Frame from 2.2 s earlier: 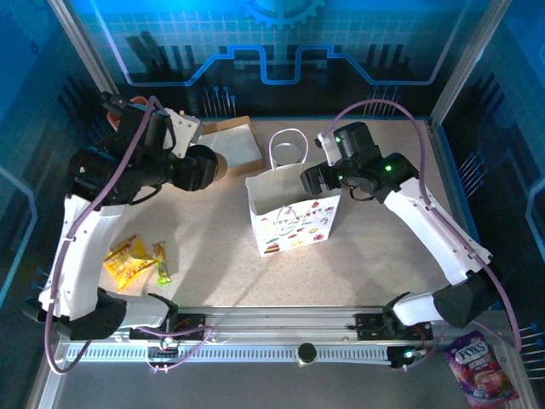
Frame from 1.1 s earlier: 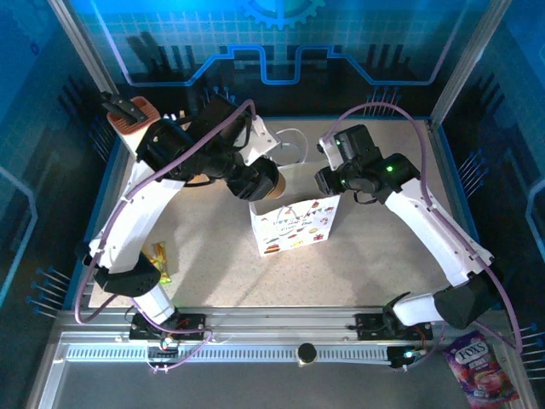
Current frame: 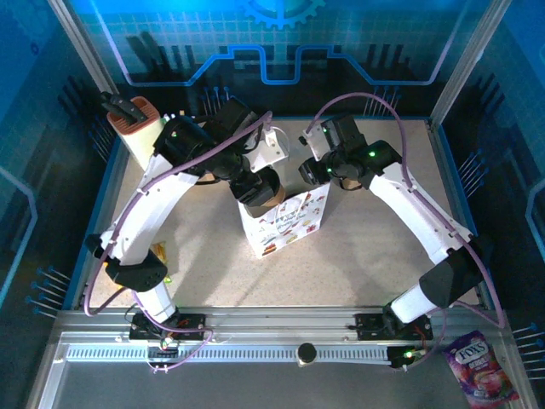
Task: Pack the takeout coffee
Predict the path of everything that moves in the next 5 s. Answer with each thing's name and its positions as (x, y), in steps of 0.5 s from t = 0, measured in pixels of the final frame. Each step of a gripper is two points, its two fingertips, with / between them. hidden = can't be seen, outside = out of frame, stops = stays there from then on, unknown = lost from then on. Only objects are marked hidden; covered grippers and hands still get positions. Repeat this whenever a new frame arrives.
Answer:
brown coffee cup with black lid: (268, 188) (265, 193) (263, 197) (263, 198) (263, 199) (264, 201) (265, 201) hidden hidden hidden hidden
robot's left gripper: (254, 173)/(266, 194) (250, 179)/(262, 200) (255, 182)/(266, 201) (256, 182)/(267, 202) (255, 184)/(266, 204) (257, 186)/(268, 205) (256, 187)/(267, 206) (256, 187)/(267, 206) (255, 189)/(266, 208) stops
robot's right gripper: (304, 171)/(314, 165) (307, 173)/(320, 164) (310, 174)/(323, 165) (309, 174)/(321, 166) (310, 174)/(321, 167) (311, 174)/(322, 166) (311, 167)/(322, 160) (313, 169)/(319, 165) stops

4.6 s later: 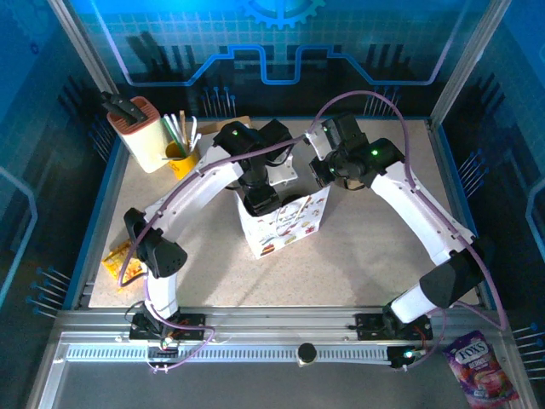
robot's left gripper: (257, 191)/(267, 210) (258, 193)/(268, 212) (258, 196)/(268, 214) (258, 197)/(268, 215) (257, 200)/(268, 217) stops

